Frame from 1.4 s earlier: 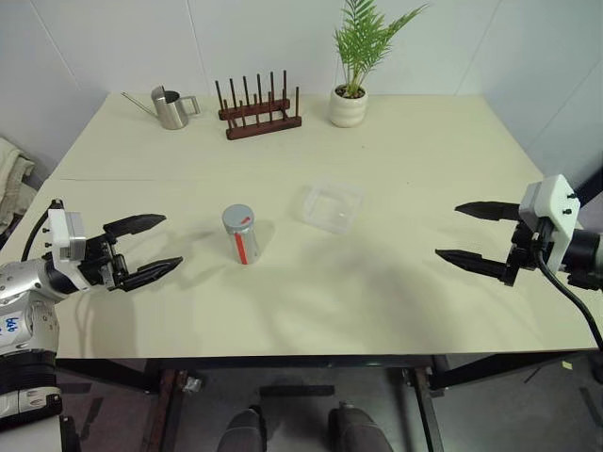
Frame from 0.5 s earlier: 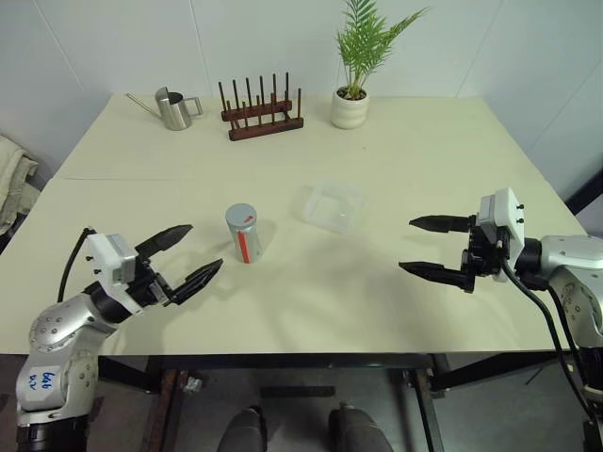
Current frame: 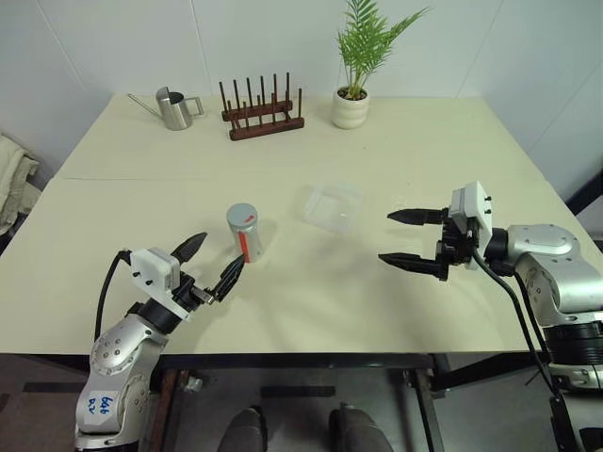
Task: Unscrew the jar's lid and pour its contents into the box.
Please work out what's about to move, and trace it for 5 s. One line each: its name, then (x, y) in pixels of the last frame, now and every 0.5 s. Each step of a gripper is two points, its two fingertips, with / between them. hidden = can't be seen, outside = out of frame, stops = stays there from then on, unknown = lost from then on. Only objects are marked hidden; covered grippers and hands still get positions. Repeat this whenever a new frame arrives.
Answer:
silver jar with red stripe: (246, 236) (246, 236) (246, 236) (250, 237) (257, 239) (267, 237) (281, 241) (288, 242) (289, 241) (288, 248) (285, 258)
grey lid with red arrow: (242, 217) (243, 217) (243, 217) (247, 218) (254, 219) (264, 214) (280, 217) (288, 218) (290, 217) (288, 223) (285, 234)
left gripper: (207, 233)/(245, 253) (218, 229)/(255, 245) (228, 225)/(265, 238) (236, 223)/(270, 231) (246, 220)/(273, 227) (264, 213)/(283, 230) (283, 217)/(299, 240) (290, 218)/(303, 242) (291, 217)/(303, 242) (291, 223)/(302, 252) (292, 233)/(300, 265)
right gripper: (386, 216)/(378, 255) (385, 213)/(375, 252) (383, 209)/(373, 249) (383, 207)/(372, 247) (378, 202)/(365, 241) (352, 182)/(328, 220) (316, 173)/(279, 206) (304, 184)/(265, 216) (293, 196)/(266, 221) (286, 203)/(265, 233) (275, 213)/(265, 249)

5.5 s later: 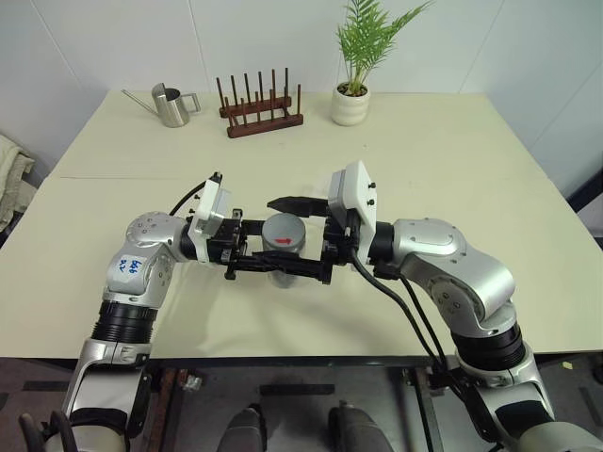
silver jar with red stripe: (284, 254) (285, 253) (282, 253) (270, 250) (274, 252) (277, 253) stops
grey lid with red arrow: (284, 232) (285, 231) (283, 231) (269, 226) (273, 228) (276, 228) (279, 232) stops
left gripper: (293, 229)/(299, 263) (293, 228)/(300, 262) (291, 229)/(297, 261) (279, 225)/(285, 257) (282, 227)/(289, 259) (286, 228)/(292, 260) stops
right gripper: (267, 204)/(252, 253) (264, 194)/(247, 241) (272, 195)/(257, 242) (328, 179)/(309, 220) (306, 171)/(285, 214) (276, 185)/(257, 230) (258, 200)/(242, 245) (269, 199)/(253, 244) (304, 193)/(286, 236) (339, 187)/(319, 228) (285, 184)/(265, 227)

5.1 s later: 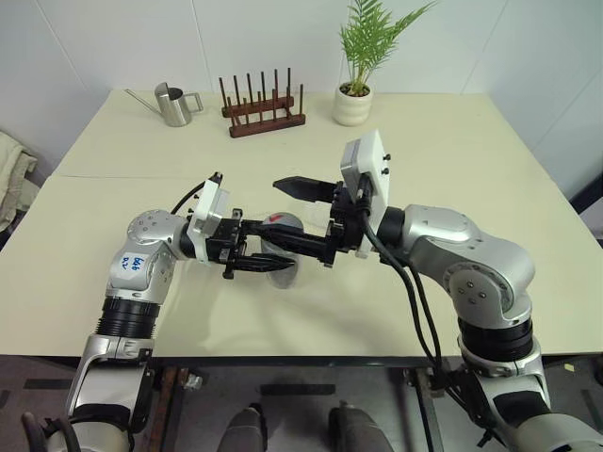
right gripper: (272, 184)/(252, 227) (263, 203)/(247, 248) (264, 202)/(247, 246) (284, 203)/(268, 248) (303, 204)/(288, 249) (317, 210)/(301, 253) (304, 209)/(290, 253) (290, 205)/(275, 250) (282, 203)/(265, 249) stops

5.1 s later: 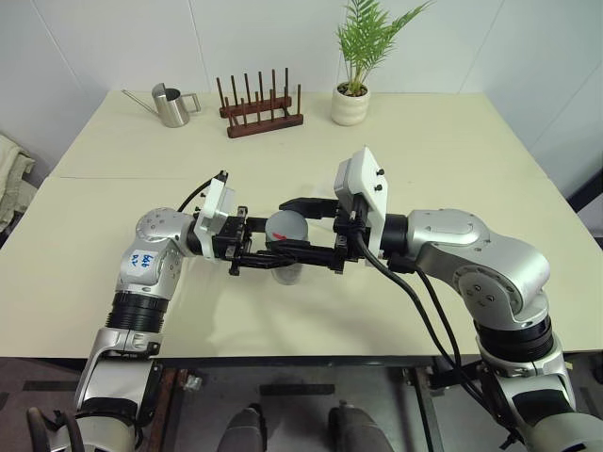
silver jar with red stripe: (286, 251) (286, 251) (288, 247) (288, 246) (287, 258) (283, 255) (269, 204) (249, 165) (260, 153) (301, 152) (342, 151)
grey lid with red arrow: (286, 228) (286, 227) (288, 223) (288, 221) (300, 182) (345, 144) (404, 196) (425, 251) (432, 253) stops
left gripper: (294, 226)/(301, 258) (294, 225)/(301, 257) (295, 221)/(302, 253) (296, 221)/(302, 253) (296, 234)/(302, 266) (291, 233)/(298, 264) (273, 183)/(285, 210) (249, 148)/(266, 166) (257, 137)/(279, 157) (303, 143)/(319, 160) (348, 149)/(359, 164)
right gripper: (278, 206)/(266, 244) (277, 205)/(266, 241) (278, 202)/(268, 236) (277, 201)/(270, 236) (290, 159)/(280, 197) (340, 121)/(322, 155) (405, 181)/(384, 198) (432, 235)/(409, 248) (450, 222)/(410, 234) (438, 225)/(399, 243) (426, 228)/(389, 252)

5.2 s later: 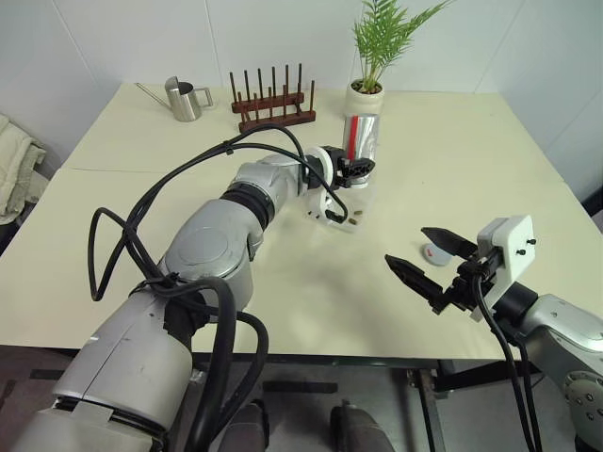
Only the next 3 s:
silver jar with red stripe: (359, 151) (320, 157) (274, 168) (249, 178) (249, 188) (248, 191) (245, 191)
brown oval pellet: (358, 213) (353, 200) (350, 198) (348, 198) stops
left gripper: (367, 152)/(375, 165) (322, 153)/(335, 164) (269, 158)/(288, 166) (239, 164)/(263, 170) (235, 164)/(264, 178) (226, 176)/(258, 194) (217, 192)/(249, 212)
right gripper: (421, 229)/(384, 255) (418, 224)/(385, 253) (413, 218)/(387, 250) (408, 213)/(385, 248) (402, 215)/(381, 249) stops

